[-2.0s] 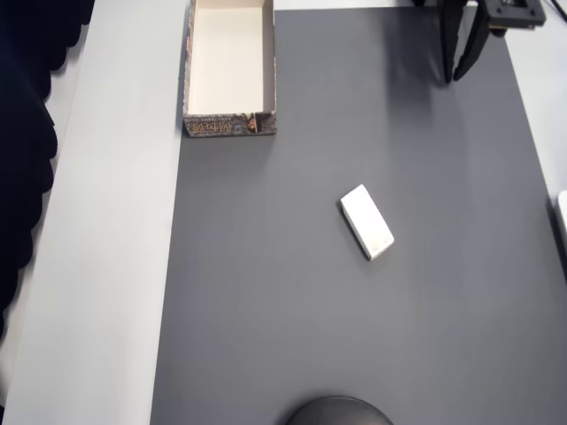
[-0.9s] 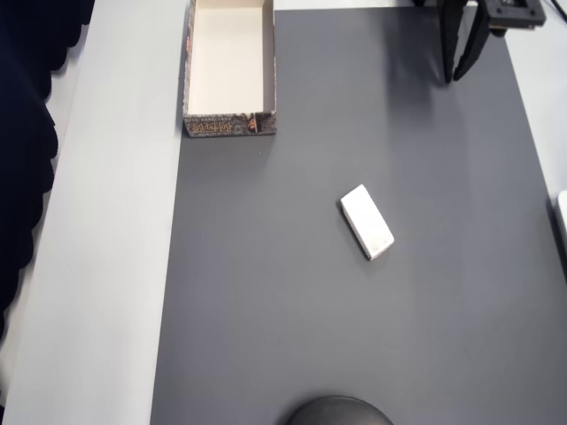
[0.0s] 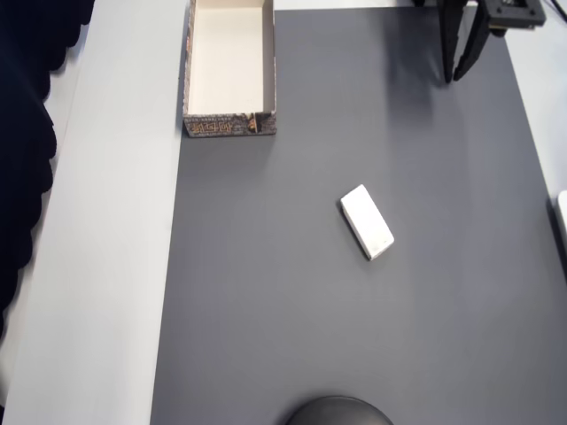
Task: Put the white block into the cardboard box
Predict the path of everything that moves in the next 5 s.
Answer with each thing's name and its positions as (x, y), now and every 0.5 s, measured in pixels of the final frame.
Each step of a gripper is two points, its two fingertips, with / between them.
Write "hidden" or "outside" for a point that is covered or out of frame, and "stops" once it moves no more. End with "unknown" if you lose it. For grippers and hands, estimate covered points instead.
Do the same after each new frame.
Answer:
black gripper: (447, 82)/(455, 80) (448, 81)/(456, 78) (448, 79)/(456, 77) (446, 77)/(454, 75) (433, 75)/(442, 73) (403, 110)/(412, 108) (381, 153)/(390, 151) (375, 173)/(383, 171) (369, 193)/(377, 191) (365, 208)/(374, 206) (366, 217)/(374, 213)

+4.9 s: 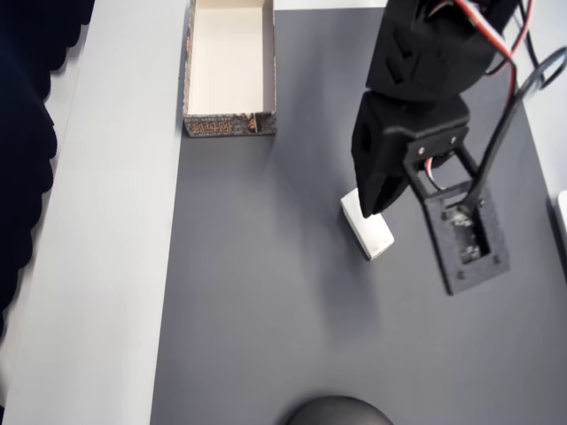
black gripper: (366, 217)/(374, 213) (365, 216)/(373, 211) (365, 215)/(372, 210) (364, 213)/(382, 200) (353, 208)/(392, 179) (351, 215)/(395, 180) (349, 221)/(393, 187) (347, 227)/(390, 194) (347, 231)/(387, 200) (348, 231)/(383, 204) (349, 230)/(378, 208)

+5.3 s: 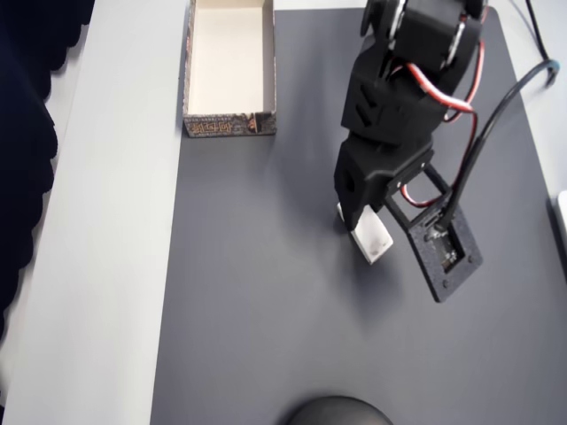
white block: (365, 227) (366, 225) (370, 180) (366, 112) (320, 51) (283, 17) (258, 23) (233, 29) (226, 48) (227, 62) (228, 67)
black gripper: (350, 230)/(376, 211) (351, 229)/(377, 209) (354, 182)/(382, 165) (347, 110)/(378, 97) (302, 45)/(335, 39) (266, 10)/(299, 8) (242, 18)/(272, 16) (218, 27)/(246, 24) (212, 46)/(239, 43) (213, 59)/(241, 58) (214, 64)/(241, 63)

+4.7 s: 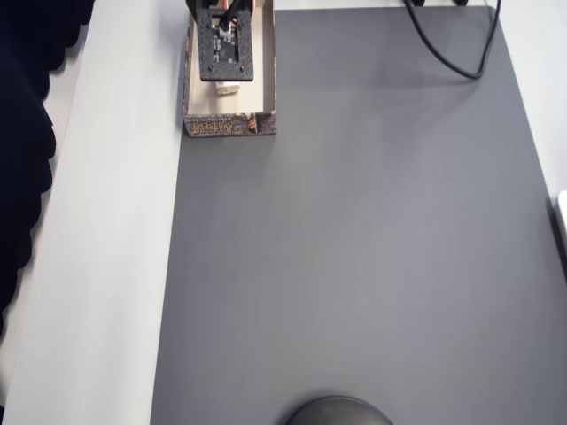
black gripper: (214, 62)/(241, 60) (214, 66)/(241, 64) (214, 69)/(242, 67) (210, 66)/(250, 64) (206, 55)/(259, 53) outside outside outside (447, 68)/(456, 67) (456, 70)/(465, 68) (452, 75)/(460, 72)

